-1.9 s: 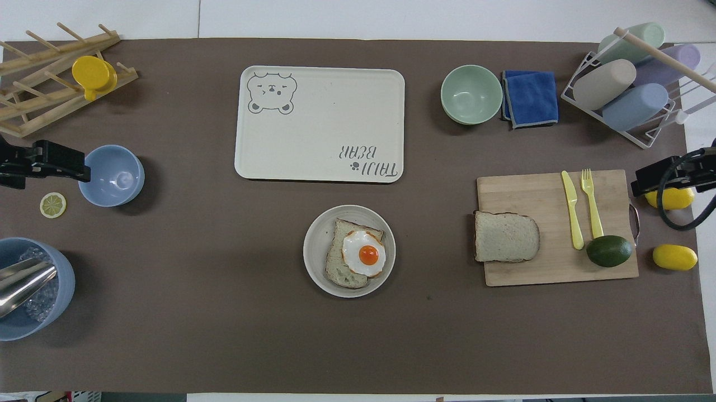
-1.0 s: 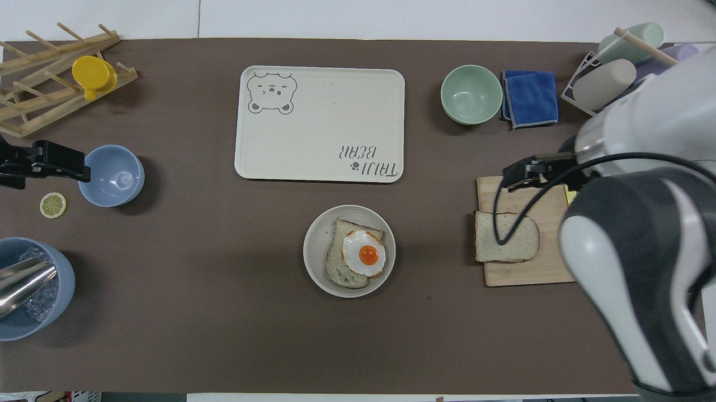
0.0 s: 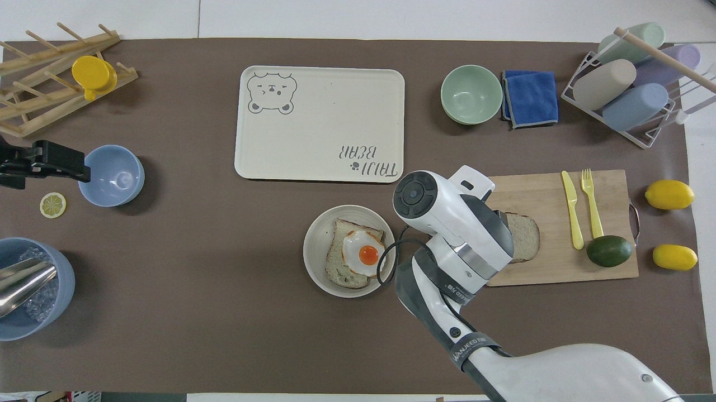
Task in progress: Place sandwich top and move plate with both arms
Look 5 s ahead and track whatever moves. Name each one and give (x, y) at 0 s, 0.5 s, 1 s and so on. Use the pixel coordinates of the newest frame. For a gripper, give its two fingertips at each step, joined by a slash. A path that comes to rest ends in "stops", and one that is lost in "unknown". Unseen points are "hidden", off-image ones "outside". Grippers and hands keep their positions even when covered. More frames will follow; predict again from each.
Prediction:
plain bread slice: (507, 237) (507, 237) (507, 237) (507, 238) (393, 242) (370, 242) (365, 243) stops
robot's left gripper: (82, 173)/(20, 181) (82, 173)/(20, 181) (82, 173)/(20, 181) (82, 173)/(20, 181) (82, 173)/(20, 181) (82, 173)/(20, 181) (82, 174)/(20, 181) (83, 175)/(20, 182) (93, 181)/(32, 187) (183, 210)/(133, 215) (283, 243)/(243, 249)
robot's right gripper: (494, 225)/(453, 230) (496, 231)/(465, 235) (495, 235)/(470, 238) (486, 237)/(482, 238) (389, 244)/(386, 245) (355, 247)/(351, 248) (351, 249)/(342, 250) (353, 249)/(332, 251) (413, 207)/(368, 209) (562, 178)/(507, 180) (685, 173)/(621, 178)

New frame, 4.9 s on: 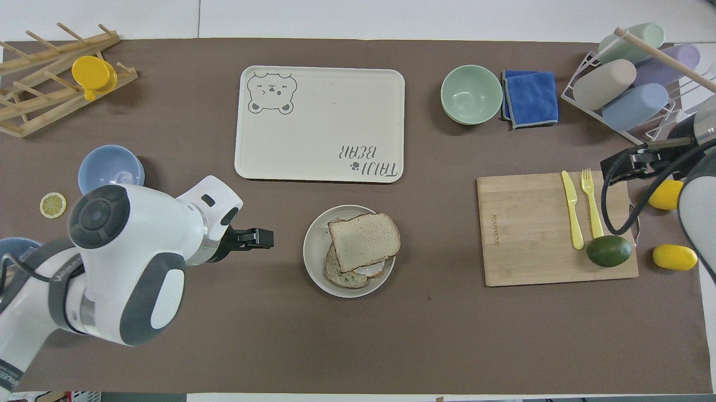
plain bread slice: (364, 241) (364, 241) (364, 241) (364, 241) (364, 242) (363, 229) (347, 178) (333, 128) (332, 107) stops
round white plate: (349, 251) (349, 251) (349, 251) (349, 251) (349, 252) (346, 239) (330, 192) (318, 143) (319, 123) stops
bread slice with fried egg: (355, 254) (355, 254) (355, 254) (355, 254) (354, 255) (351, 242) (334, 195) (323, 147) (324, 126) stops
robot's left gripper: (264, 240)/(221, 244) (311, 247)/(272, 252) (311, 252)/(278, 252) (313, 254)/(289, 255) (310, 254)/(305, 254) (309, 251)/(307, 251) (279, 194)/(278, 195) (270, 139)/(268, 140) (277, 131)/(276, 132) (283, 124)/(267, 131) (236, 106)/(199, 121)
robot's right gripper: (671, 173)/(607, 178) (686, 174)/(623, 179) (689, 178)/(626, 183) stops

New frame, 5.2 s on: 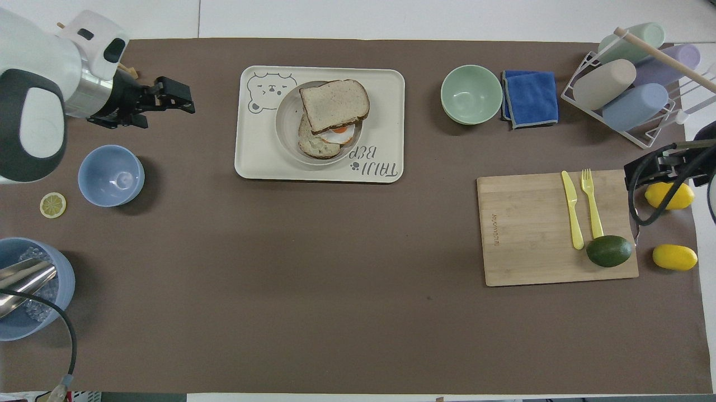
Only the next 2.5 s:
robot's left gripper: (187, 105)/(144, 120) (92, 132)/(36, 149) (104, 200)/(46, 210) (98, 194)/(40, 201) (82, 187)/(20, 193) (89, 189)/(29, 194)

